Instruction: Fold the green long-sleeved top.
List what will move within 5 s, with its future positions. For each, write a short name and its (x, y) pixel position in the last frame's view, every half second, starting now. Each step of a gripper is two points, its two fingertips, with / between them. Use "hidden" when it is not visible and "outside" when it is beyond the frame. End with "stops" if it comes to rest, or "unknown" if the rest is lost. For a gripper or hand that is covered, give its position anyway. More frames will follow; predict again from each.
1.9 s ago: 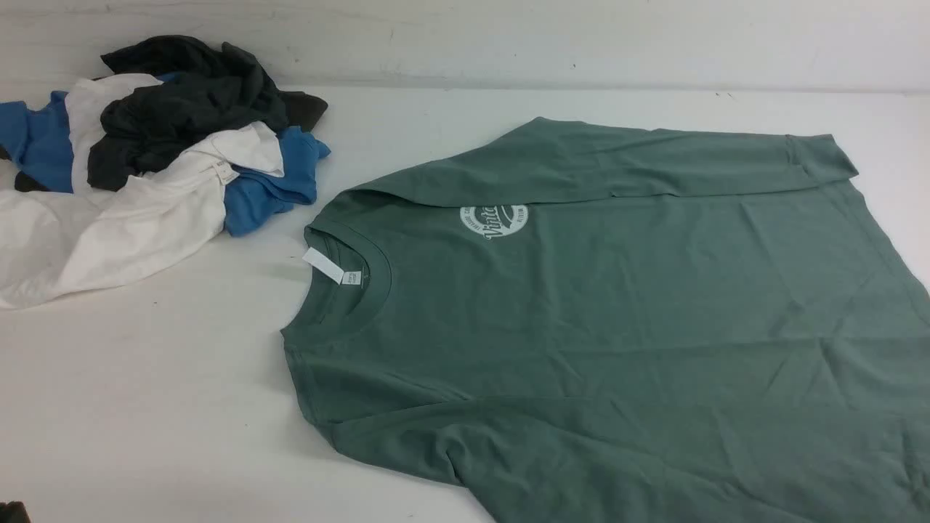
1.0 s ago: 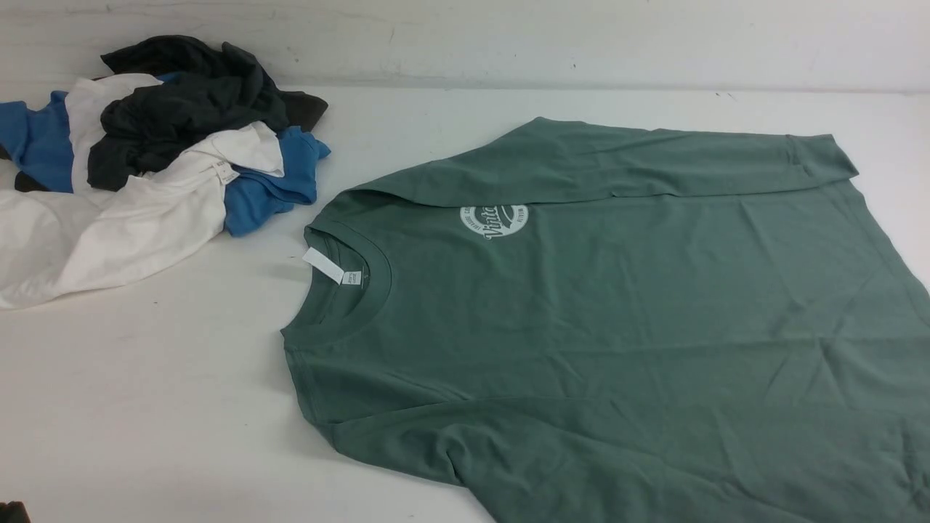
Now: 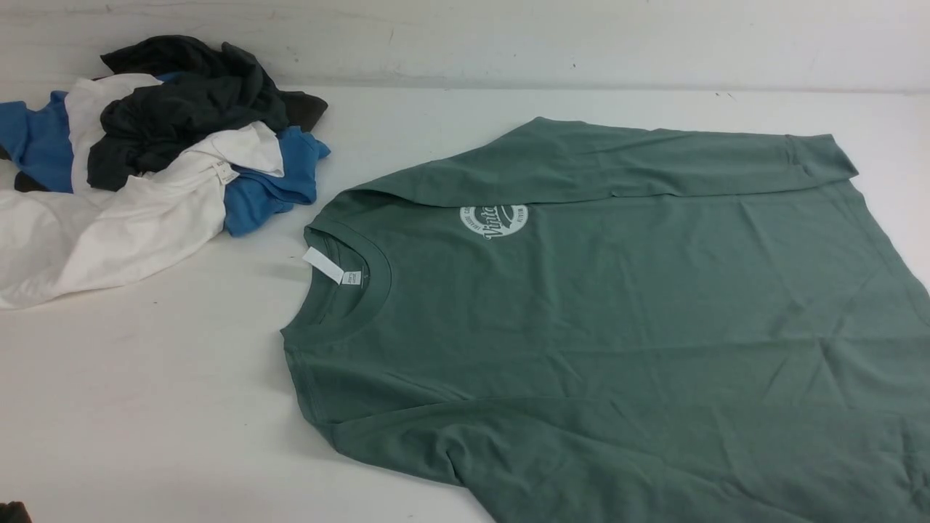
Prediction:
robot's left gripper: outside (124, 515)/(124, 515) outside (261, 484)/(261, 484) (263, 479)/(263, 479) (262, 475)/(262, 475) (260, 466)/(261, 466) stops

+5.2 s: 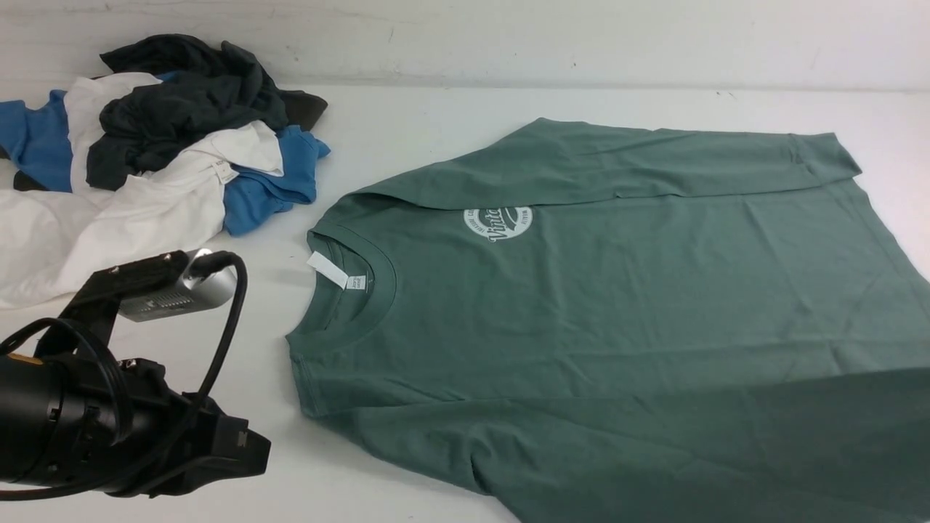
green long-sleeved top: (644, 328) (642, 309) (642, 310) (641, 311) (641, 311) (641, 311) (641, 311) (650, 308) (653, 312) (654, 319) (655, 322)
robot's left gripper: (261, 465)/(261, 465) (261, 461)/(261, 461) (266, 444)/(267, 444) (259, 372)/(260, 372) (253, 376)/(254, 376) (252, 369)/(252, 369) (250, 372)/(251, 372) (247, 386)/(247, 386) (246, 379)/(246, 379) stops
robot's right gripper: outside outside (873, 234)/(894, 235) (858, 216)/(904, 220) (831, 164)/(868, 177) (834, 160)/(868, 174) (850, 166)/(853, 167) (900, 98)/(902, 98) (921, 132)/(924, 132) outside outside

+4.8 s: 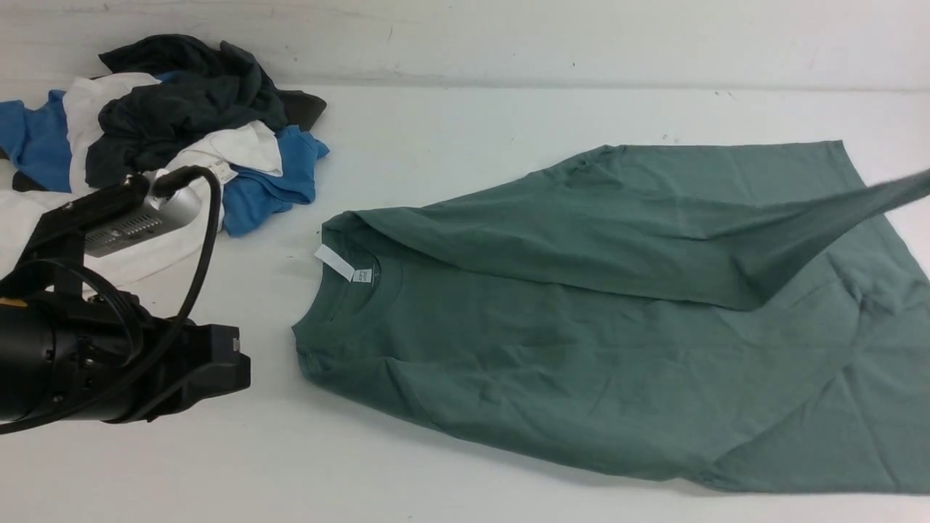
green long-sleeved top: (655, 321) (655, 323) (655, 323) (655, 323) (655, 323) (655, 323) (648, 331) (575, 370) (564, 375) (564, 375) (535, 389)
robot's left gripper: (246, 378)/(246, 378) (246, 378)/(246, 378) (240, 329)/(247, 328) (321, 393)/(356, 390) (355, 412)/(391, 407) (413, 418)/(443, 406) (417, 440)/(422, 438) (259, 471)/(260, 471) (245, 484)/(245, 484) (245, 476)/(246, 476) (192, 458)/(195, 458)

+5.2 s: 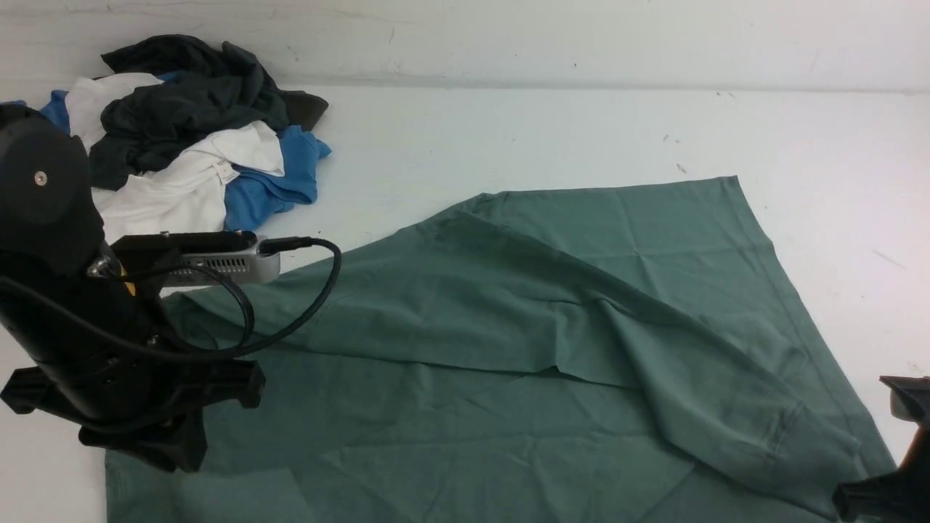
green long-sleeved top: (526, 394) (526, 394) (526, 394) (528, 395) (539, 401) (530, 379) (534, 346) (511, 328) stops
robot's left gripper: (179, 462)/(192, 462) outside outside outside outside (252, 496)/(254, 496) (302, 313)/(304, 313) (335, 277)/(336, 276) (327, 262)/(338, 261) (287, 132)/(308, 129) (319, 202)/(319, 202)
robot's right gripper: outside outside outside outside outside outside (886, 275)/(893, 275) (788, 234)/(793, 234) (755, 229)/(779, 233) (770, 187)/(792, 189) (657, 287)/(657, 287)

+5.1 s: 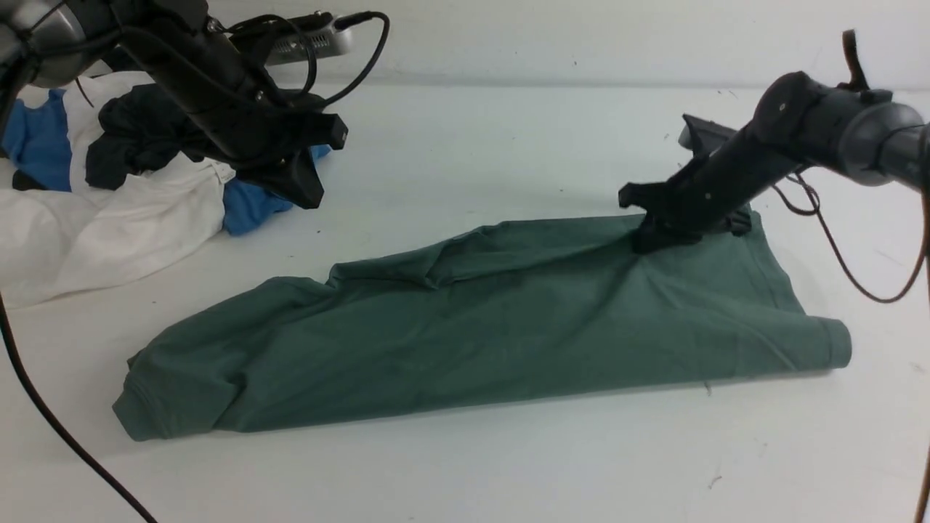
green long-sleeved top: (507, 323) (504, 321) (502, 320) (499, 319) (498, 318) (498, 318) (500, 319) (503, 320) (504, 320) (504, 321) (554, 316)
robot's left gripper: (319, 202)/(319, 202) (331, 226)/(331, 226) (435, 338)/(435, 338) (368, 142)/(368, 142) (291, 251)/(291, 251) (184, 403)/(184, 403) (163, 413)/(163, 413) (163, 412)/(163, 412) (163, 411)/(163, 411) (164, 411)/(164, 411) (153, 344)/(153, 344)
robot's right gripper: (638, 249)/(638, 249) (684, 137)/(684, 137) (690, 146)/(690, 146) (693, 147)/(693, 147) (737, 195)/(737, 195) (733, 222)/(733, 222) (771, 293)/(774, 293) (825, 334)/(830, 334) (807, 303)/(847, 309) (754, 324)/(806, 331) (861, 305)/(865, 305)

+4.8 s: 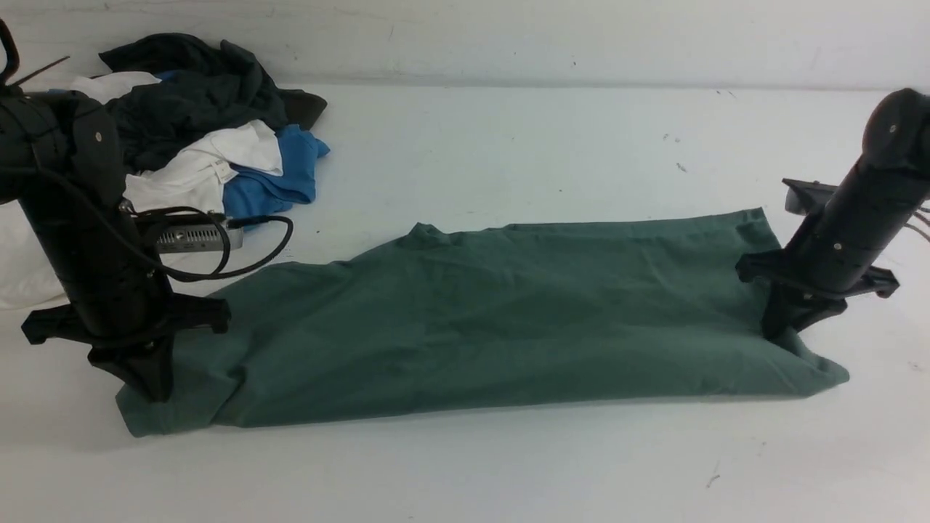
green long-sleeved top: (504, 321) (630, 309) (615, 316) (542, 328) (522, 331) (518, 330) (509, 318) stops
robot's left gripper: (164, 400)/(164, 400) (133, 311)/(133, 311) (133, 315)/(133, 315) (134, 313)/(134, 313) (134, 310)/(134, 310) (135, 309)/(135, 309) (142, 309)/(142, 309) (255, 284)/(255, 284) (454, 331)/(454, 331) (308, 412)/(308, 412) (432, 325)/(432, 325)
robot's right gripper: (764, 335)/(773, 335) outside (640, 166)/(645, 167) (399, 293)/(421, 298) (491, 257)/(530, 252) (563, 329)/(563, 329) (447, 125)/(447, 125) (525, 24)/(525, 24) (656, 130)/(656, 130) (804, 165)/(805, 165) (784, 273)/(785, 273)

